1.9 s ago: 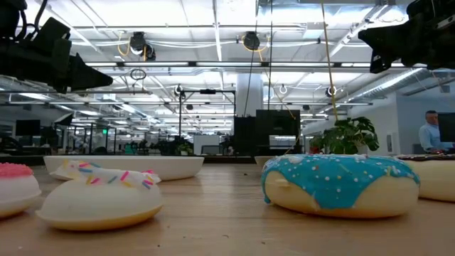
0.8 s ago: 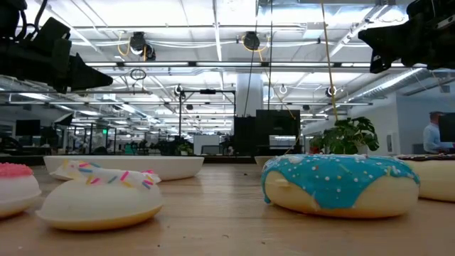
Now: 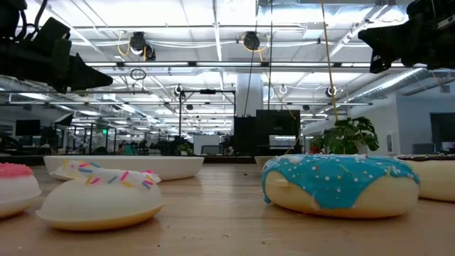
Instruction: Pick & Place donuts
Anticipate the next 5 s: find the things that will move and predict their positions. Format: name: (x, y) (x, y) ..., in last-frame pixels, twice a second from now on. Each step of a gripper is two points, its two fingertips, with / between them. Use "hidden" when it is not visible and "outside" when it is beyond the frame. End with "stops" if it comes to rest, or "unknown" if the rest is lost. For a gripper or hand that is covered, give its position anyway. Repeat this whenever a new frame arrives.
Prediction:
robot's left gripper: (114, 81)/(115, 80) (115, 58)/(115, 56) (121, 53)/(121, 52) (127, 67)/(126, 65) (127, 67)/(126, 65) (127, 57)/(126, 56) (127, 56)/(127, 55) (127, 62)/(127, 61) (127, 65)/(127, 64) (127, 70)/(126, 69) (127, 70)/(126, 69)
robot's right gripper: (366, 43)/(366, 43) (366, 43)/(366, 43) (366, 42)/(366, 42) (366, 40)/(366, 40) (355, 3)/(355, 3) outside (398, 29)/(398, 29) (439, 45)/(425, 50) outside/(445, 95) outside/(440, 114) outside

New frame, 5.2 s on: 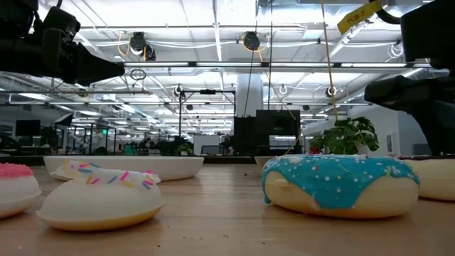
chocolate-frosted donut: (446, 178) (431, 115) (371, 38) (332, 5) (335, 68) (323, 129) (320, 161) (330, 164) stops
beige plate: (334, 169) (334, 169) (334, 169) (334, 169) (334, 169) (334, 169) (340, 169) (348, 169) stops
robot's right gripper: outside outside (385, 2)/(382, 3) outside (339, 56)/(338, 56) (327, 129)/(326, 128) (329, 154)/(328, 153) (346, 155)/(333, 149) (379, 99)/(359, 100) (433, 71)/(432, 72) (420, 53)/(419, 54)

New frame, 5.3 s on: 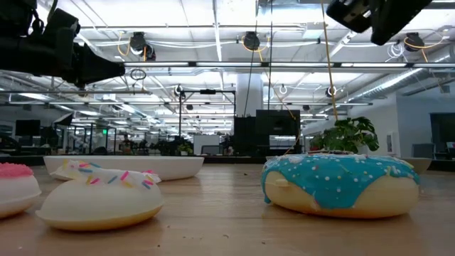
pink-frosted donut with white drizzle: hidden hidden hidden hidden hidden hidden hidden hidden (436, 6) (381, 38) (381, 110)
robot's right gripper: (383, 28)/(383, 28) (324, 12)/(324, 12) (350, 11)/(350, 11) outside outside outside outside outside outside (383, 28)/(382, 29) (385, 99)/(385, 99)

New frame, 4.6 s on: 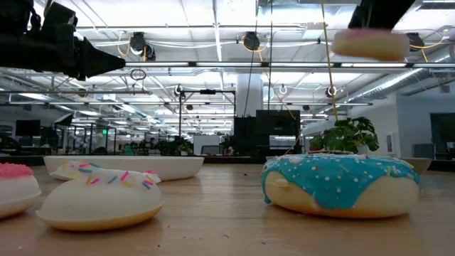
pink-frosted donut with white drizzle: (370, 45) (384, 127) (388, 150) (396, 158) (398, 154) (398, 151) stops
beige plate: (348, 169) (348, 169) (350, 169) (355, 170) stops
robot's left gripper: (127, 62)/(127, 62) (127, 63)/(127, 62) (127, 64)/(127, 63) (127, 64)/(127, 63) (127, 64)/(127, 63) (127, 64)/(127, 63) (127, 65)/(127, 64) (127, 67)/(127, 65) (127, 72)/(127, 72) stops
robot's right gripper: (375, 41)/(374, 42) (385, 113)/(384, 114) (388, 139)/(388, 139) (396, 156)/(394, 156) (399, 146)/(388, 151) (383, 121)/(370, 129) (337, 45)/(326, 57) (307, 44)/(306, 45) (271, 56)/(271, 56) (305, 97)/(290, 103) (332, 131)/(293, 140)

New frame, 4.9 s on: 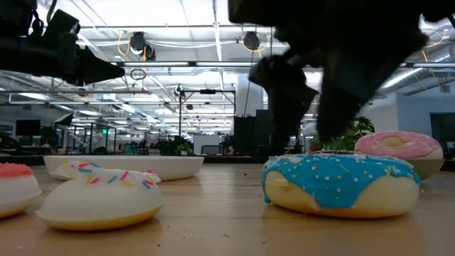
blue-frosted sprinkled donut: (341, 186) (343, 186) (337, 156) (325, 41) (315, 41) (304, 41) (309, 36) (312, 99) (317, 151) (325, 155) (322, 152)
beige plate: (357, 170) (357, 170) (357, 170) (357, 170) (357, 170) (357, 170) (357, 170) (357, 170) (361, 170) (366, 171) (365, 171)
robot's right gripper: (320, 115)/(283, 128) (337, 176)/(300, 176) (341, 177)/(312, 178) (312, 32)/(309, 36) (316, 32)/(315, 33) (301, 47)/(301, 47) (311, 44)/(311, 45) (291, 98)/(290, 98) (318, 148)/(317, 148) (325, 146)/(319, 150) (327, 129)/(319, 135)

